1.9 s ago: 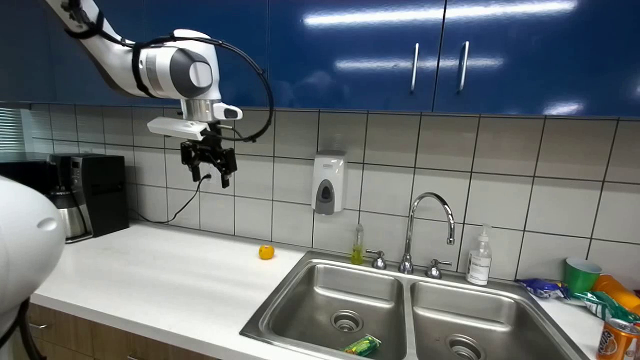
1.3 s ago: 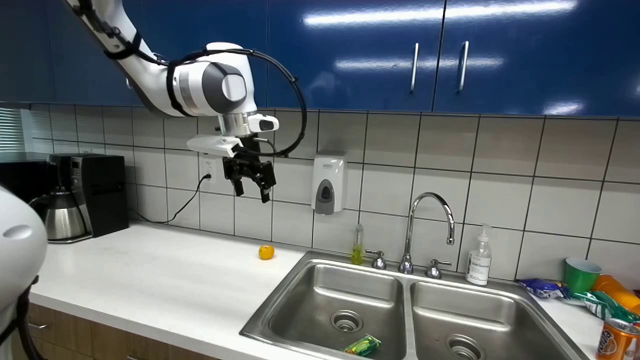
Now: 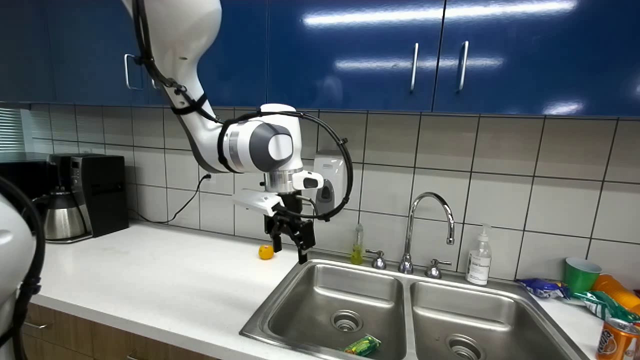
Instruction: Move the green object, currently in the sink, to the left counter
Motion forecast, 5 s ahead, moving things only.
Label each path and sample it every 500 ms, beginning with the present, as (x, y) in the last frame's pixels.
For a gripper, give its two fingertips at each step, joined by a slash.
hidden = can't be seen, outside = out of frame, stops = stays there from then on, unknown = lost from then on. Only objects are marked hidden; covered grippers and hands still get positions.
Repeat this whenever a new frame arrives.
gripper: (304, 262)/(278, 252) (318, 282)/(292, 272) (329, 297)/(303, 288) (333, 315)/(307, 305) (338, 324)/(313, 314) (345, 333)/(320, 323) (346, 333)/(321, 323) (347, 334)/(321, 324) (352, 338)/(326, 328) (354, 343)/(328, 333) (359, 344)/(335, 334)

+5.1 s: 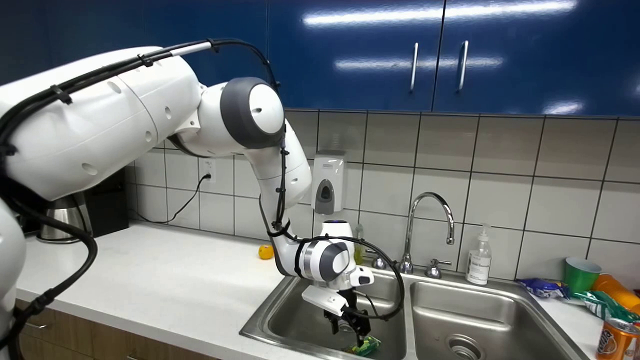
green wrapped snack bar: (363, 347) (363, 347) (363, 347) (363, 347) (363, 347) (363, 347) (365, 347) (365, 341) (365, 321) (361, 309) (357, 298)
gripper: (361, 345)/(336, 334) (366, 348)/(342, 337) (370, 351)/(346, 340) (373, 355)/(349, 344) (373, 355)/(349, 345) (372, 356)/(354, 348) (370, 355)/(359, 350) (371, 346)/(360, 342) (372, 325)/(361, 321) (370, 314)/(359, 310) (362, 303)/(352, 299)

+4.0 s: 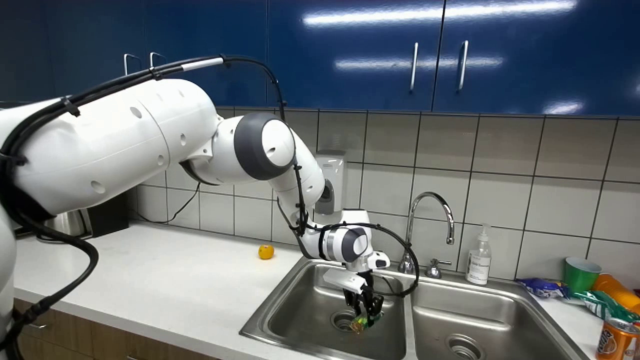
green wrapped snack bar: (365, 321) (361, 309) (357, 298) (346, 291) (335, 285) (317, 285) (298, 285) (278, 286) (259, 286) (234, 287) (209, 288)
gripper: (372, 325)/(361, 321) (370, 314)/(359, 310) (362, 303)/(352, 299) (354, 294)/(343, 291) (342, 289)/(331, 286) (325, 288)/(313, 287) (306, 286)/(294, 285) (289, 286)/(276, 286) (269, 286)/(255, 287) (243, 287)/(229, 288) (218, 290)/(203, 292)

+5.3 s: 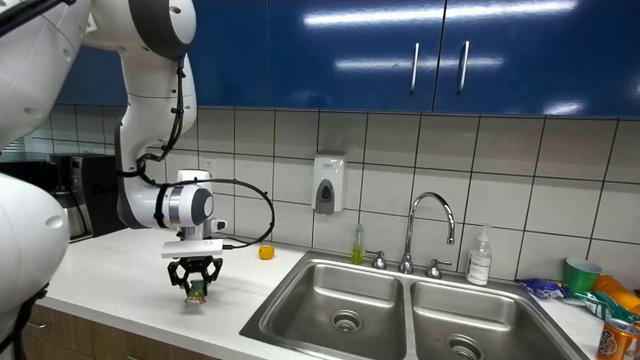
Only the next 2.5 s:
green wrapped snack bar: (197, 292) (185, 299) stops
gripper: (205, 293)/(190, 296) (193, 301)/(177, 303) (192, 303)/(176, 305) (203, 297)/(170, 301) (212, 285)/(180, 289) (225, 274)/(194, 278)

